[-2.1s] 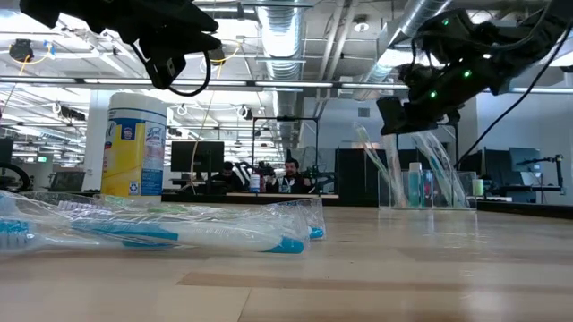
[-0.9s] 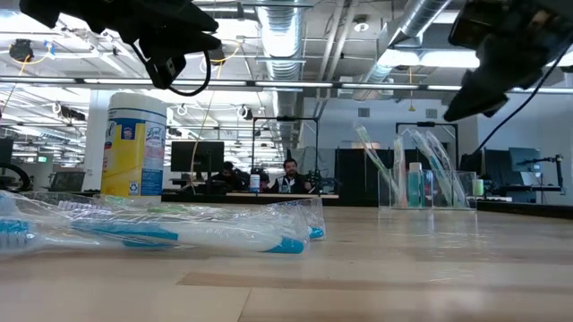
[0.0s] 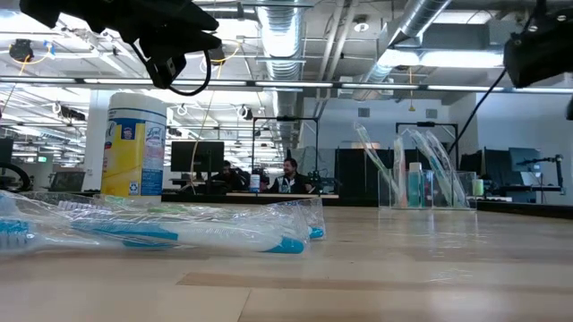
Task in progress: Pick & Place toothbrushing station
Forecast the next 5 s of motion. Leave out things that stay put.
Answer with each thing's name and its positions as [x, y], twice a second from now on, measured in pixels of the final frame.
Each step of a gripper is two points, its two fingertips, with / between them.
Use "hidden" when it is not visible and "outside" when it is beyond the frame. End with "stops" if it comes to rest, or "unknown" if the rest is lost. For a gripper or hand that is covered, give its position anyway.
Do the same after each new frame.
small blue mouthwash bottle: hidden hidden hidden hidden hidden hidden hidden hidden hidden [557, 141] [529, 138]
robot's right gripper: outside outside outside outside outside outside outside outside outside [556, 166]/[554, 168] [486, 121]/[488, 123]

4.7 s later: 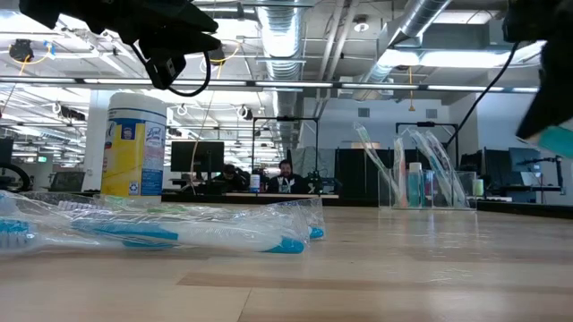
small blue mouthwash bottle: [557, 141] [511, 135] [491, 127] [474, 121] [468, 123] [458, 121] [444, 115] [434, 123] [424, 131] [418, 141] [420, 149]
robot's right gripper: [521, 139]/[521, 141] [469, 117]/[473, 119] [454, 105]/[459, 107] [448, 101]/[454, 103] [449, 104]/[456, 106] [443, 100]/[451, 102] [429, 94]/[436, 96] [403, 106]/[410, 108] [396, 117]/[403, 118] [402, 123]/[410, 123] [407, 130]/[414, 132]

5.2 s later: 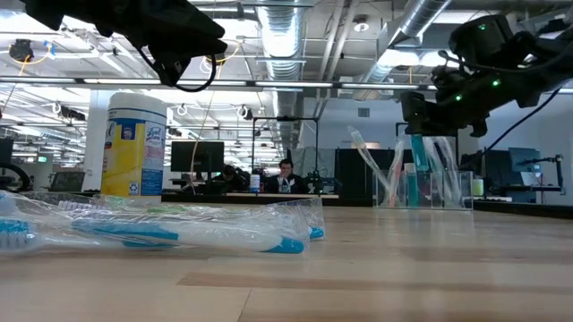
small blue mouthwash bottle: [419, 149] [423, 152] [424, 153] [424, 154] [426, 159] [426, 163] [423, 168] [419, 172] [415, 177] [419, 183] [420, 185]
robot's right gripper: [407, 132]/[414, 134] [412, 136]/[419, 138] [414, 138]/[420, 139] [413, 138]/[421, 140] [415, 145]/[423, 146] [414, 149]/[422, 150] [406, 161]/[414, 162] [403, 163]/[412, 164] [403, 161]/[412, 162] [399, 161]/[414, 162] [399, 150]/[411, 152]

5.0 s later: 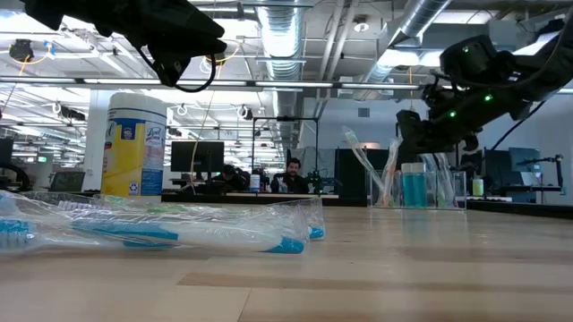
robot's right gripper: [399, 150]/[411, 152] [391, 137]/[400, 141] [394, 117]/[397, 123] [415, 83]/[412, 93] [488, 70]/[471, 89] outside outside outside outside outside outside

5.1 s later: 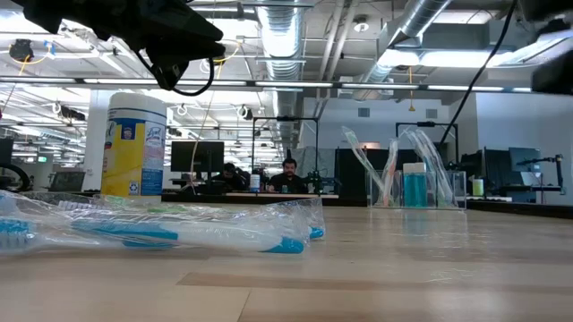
wrapped orange toothbrush: hidden hidden hidden [475, 80] [436, 76] [368, 66] [317, 60] [285, 61] [276, 67] [270, 76] [326, 92]
robot's right gripper: outside outside [466, 40]/[466, 40] [415, 15]/[415, 15] [355, 2]/[355, 2] [306, 1]/[306, 1] outside outside outside [239, 15]/[239, 15] [296, 43]/[296, 43]

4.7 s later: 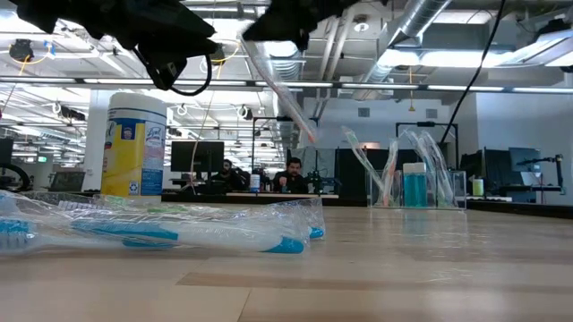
wrapped orange toothbrush: [279, 89] [349, 93] [403, 109] [424, 117] [437, 114] [441, 124] [443, 130] [444, 136] [444, 148] [443, 160] [442, 165]
robot's left gripper: [217, 48]/[213, 35] [216, 60]/[213, 48] stops
robot's right gripper: [246, 35]/[246, 35] [325, 36]/[325, 36] [390, 50]/[390, 50] [411, 63]/[411, 63] [425, 64]/[425, 64] [432, 76]/[432, 76] [433, 79]/[433, 79] [435, 91]/[435, 91] [430, 102]/[430, 102] [427, 117]/[427, 117] [424, 126]/[424, 126]

